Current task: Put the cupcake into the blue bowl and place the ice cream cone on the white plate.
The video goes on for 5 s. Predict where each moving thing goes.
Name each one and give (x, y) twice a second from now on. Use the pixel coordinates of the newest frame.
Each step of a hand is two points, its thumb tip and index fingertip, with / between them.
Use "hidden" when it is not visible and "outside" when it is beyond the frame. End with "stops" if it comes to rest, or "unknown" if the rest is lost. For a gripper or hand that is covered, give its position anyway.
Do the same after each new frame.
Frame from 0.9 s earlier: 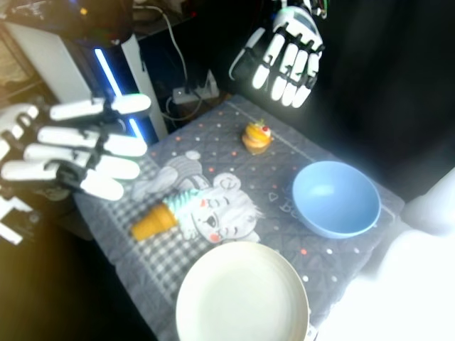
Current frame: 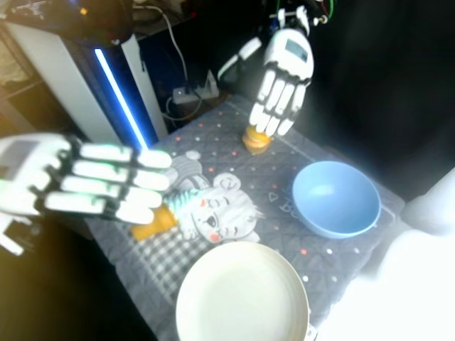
cupcake with yellow frosting: (257, 138) (257, 138) (257, 138) (257, 138) (257, 138) (257, 138) (257, 138) (257, 133) (267, 121) (301, 120) (332, 129)
mint ice cream cone: (166, 214) (166, 214) (166, 214) (166, 214) (166, 214) (167, 214) (168, 215) (169, 212) (166, 209) (187, 238) (208, 269)
left robot hand: (135, 163)/(170, 161) (148, 178)/(203, 178) (153, 181)/(209, 188) (159, 185)/(214, 194) (161, 192)/(216, 200) (160, 198)/(209, 208) (158, 205)/(201, 216) (159, 207)/(188, 222) (155, 200)/(184, 215) (172, 228)/(211, 253) (190, 259)/(236, 294)
right robot hand: (219, 77)/(253, 123) (227, 87)/(253, 131) (227, 93)/(250, 140) (227, 100)/(247, 150) (228, 107)/(247, 157) (235, 114)/(249, 161) (242, 120)/(251, 164) (248, 126)/(249, 147) (255, 117)/(259, 136) (285, 119)/(295, 138) (311, 130)/(328, 149)

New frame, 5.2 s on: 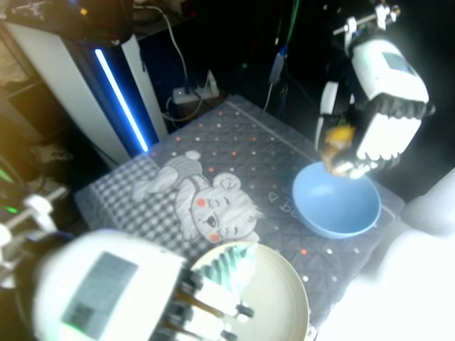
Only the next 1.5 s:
cupcake with yellow frosting: (339, 149) (344, 160) (340, 173) (334, 193)
mint ice cream cone: (216, 283) (224, 287) (234, 281) (246, 272)
left robot hand: (198, 276)/(245, 315) (206, 279)/(252, 317) (211, 263)/(268, 308) (216, 236)/(292, 296)
right robot hand: (317, 148)/(336, 170) (320, 158)/(341, 179) (316, 160)/(347, 189) (310, 162)/(357, 202)

